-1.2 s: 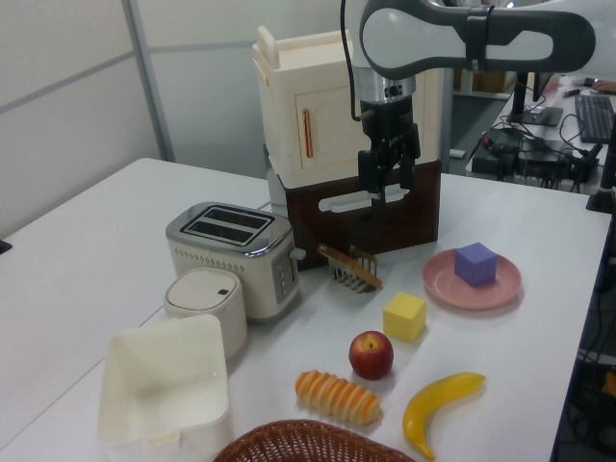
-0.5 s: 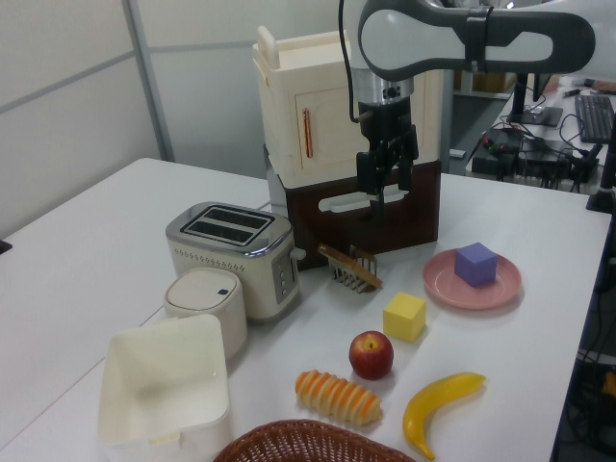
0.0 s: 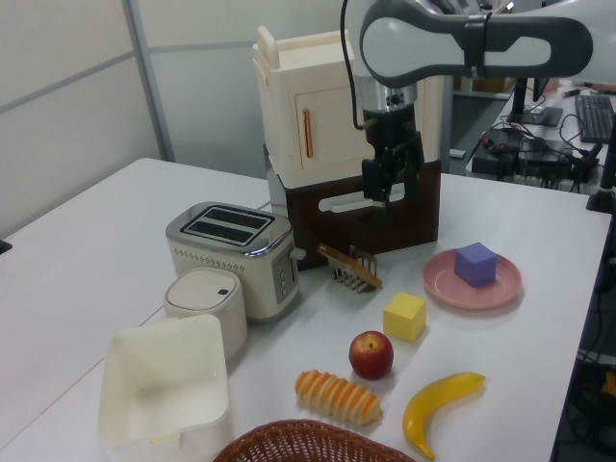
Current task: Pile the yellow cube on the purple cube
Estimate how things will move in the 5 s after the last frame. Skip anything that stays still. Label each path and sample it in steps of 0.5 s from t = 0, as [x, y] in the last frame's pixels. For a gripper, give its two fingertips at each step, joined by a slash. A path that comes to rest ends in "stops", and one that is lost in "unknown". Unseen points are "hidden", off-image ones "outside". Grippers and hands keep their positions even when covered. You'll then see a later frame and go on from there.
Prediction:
yellow cube: [404, 317] [404, 317] [404, 317] [404, 317] [404, 317] [404, 317] [404, 317] [404, 317] [404, 317] [408, 305] [430, 264]
gripper: [413, 198]/[387, 220] [416, 240]/[391, 264] [426, 260]/[405, 288] [420, 276]/[401, 305] [417, 283]/[399, 312] [416, 283]/[397, 312] [413, 283]/[394, 312] [413, 287]/[393, 317] [414, 301]/[396, 329] [411, 305]/[398, 325] [440, 250]/[423, 266]

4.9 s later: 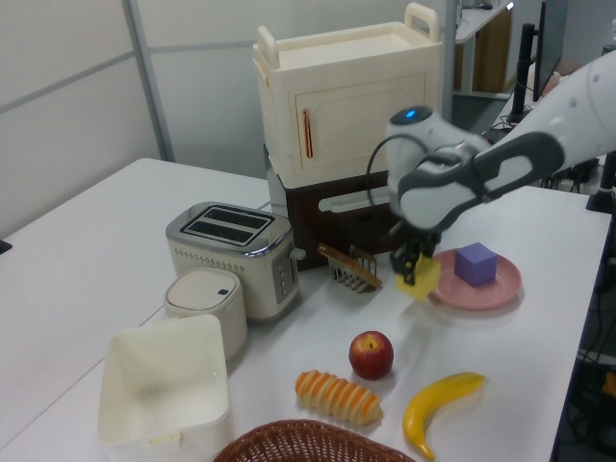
yellow cube: [418, 275] [464, 230] [488, 223] [486, 231] [482, 236] [475, 240] stops
gripper: [427, 266]/[411, 283] [474, 221]/[454, 235] [500, 216]/[480, 229] [497, 224]/[477, 237] [491, 228]/[472, 241] [484, 232]/[466, 245] [486, 230]/[458, 251] [490, 203]/[458, 223] [478, 164]/[445, 187] [420, 183]/[387, 203] [407, 192]/[376, 212]

